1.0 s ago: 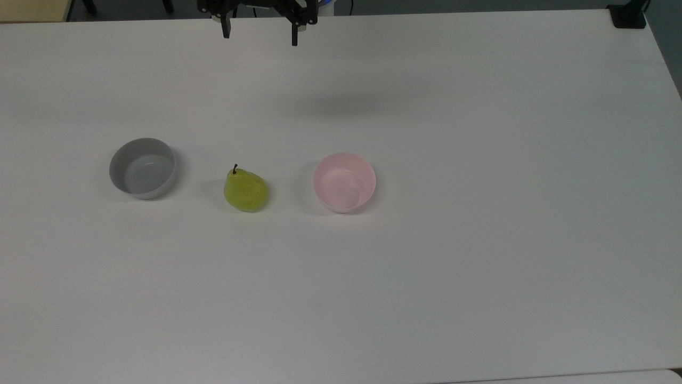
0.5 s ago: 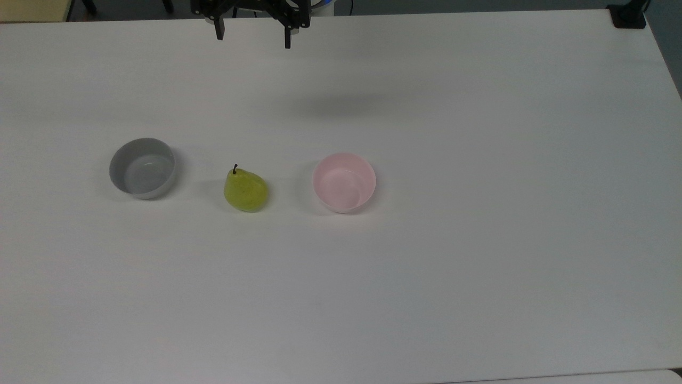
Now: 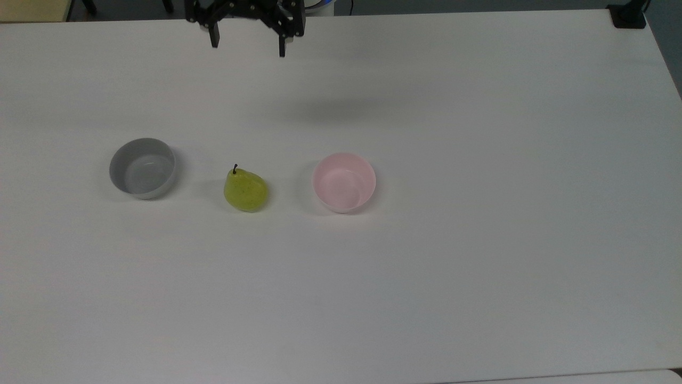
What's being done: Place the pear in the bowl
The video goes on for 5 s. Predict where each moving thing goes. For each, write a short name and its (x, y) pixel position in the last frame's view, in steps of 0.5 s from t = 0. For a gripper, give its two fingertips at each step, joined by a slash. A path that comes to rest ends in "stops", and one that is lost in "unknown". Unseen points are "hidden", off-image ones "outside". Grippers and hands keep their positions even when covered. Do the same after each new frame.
green pear: (246, 190) (246, 190) (246, 190) (246, 190) (243, 189) (241, 186) (248, 175) (291, 158) (329, 161) (339, 172) (344, 183)
gripper: (219, 46)/(278, 54) (205, 101)/(261, 107) (210, 155)/(262, 159) (214, 176)/(263, 179) (220, 188)/(266, 190) (223, 189)/(263, 191) (215, 168)/(258, 171) (276, 158)/(319, 158) (316, 160)/(357, 159) (323, 174)/(362, 173) (320, 176)/(366, 176)

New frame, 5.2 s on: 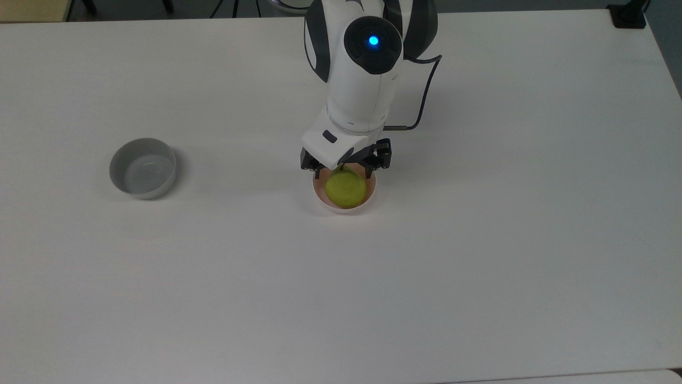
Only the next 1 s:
gripper: (320, 176)/(367, 176) (310, 155)/(362, 157) (248, 80)/(306, 87)

